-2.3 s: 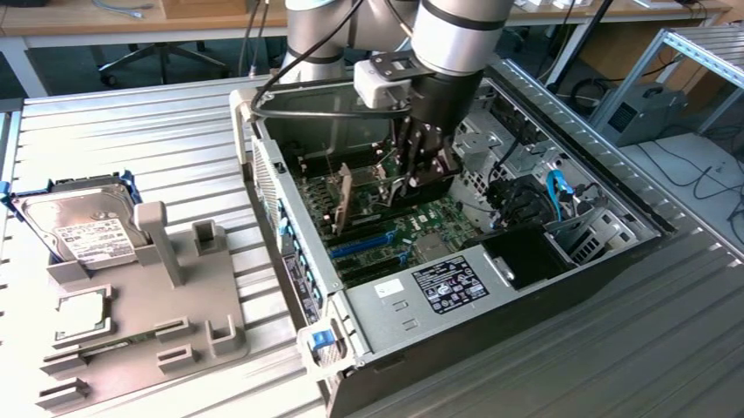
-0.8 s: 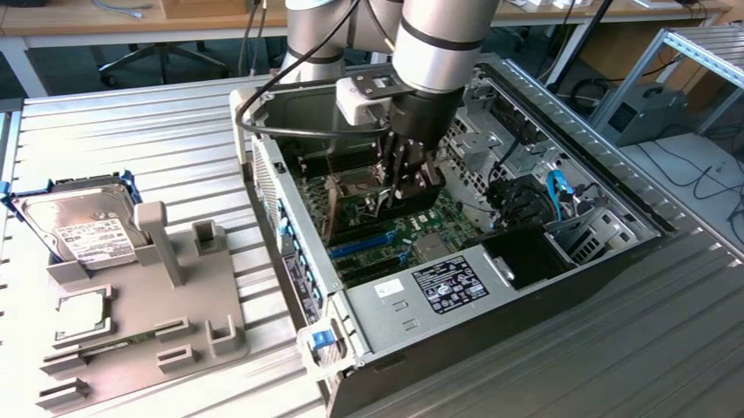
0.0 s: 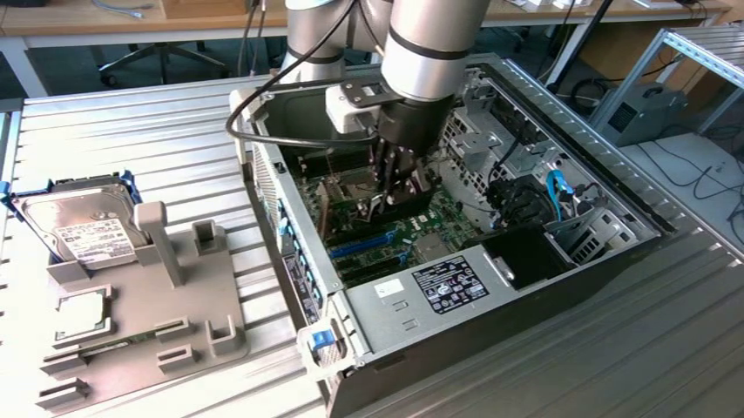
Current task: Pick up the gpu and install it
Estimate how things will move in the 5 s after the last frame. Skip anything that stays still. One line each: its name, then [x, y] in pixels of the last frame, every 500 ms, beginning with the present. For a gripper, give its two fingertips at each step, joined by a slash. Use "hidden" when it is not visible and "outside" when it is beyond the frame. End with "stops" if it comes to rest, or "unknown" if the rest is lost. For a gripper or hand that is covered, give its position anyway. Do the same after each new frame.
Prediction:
graphics card with metal bracket: [374, 207] [370, 211] [367, 215] [364, 220] [362, 224] [360, 226] stops
gripper: [382, 200]/[387, 209] [378, 204]/[384, 213] [376, 209]/[381, 218] [373, 214]/[378, 223] [369, 218]/[374, 228] [367, 220]/[372, 229] stops

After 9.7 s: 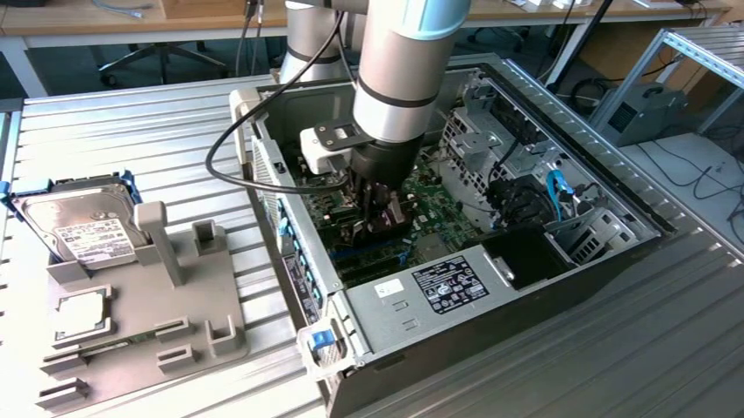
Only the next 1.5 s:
gripper: [363, 226]/[368, 235] [362, 224]/[369, 237] [362, 220]/[370, 233] [363, 206]/[371, 220]

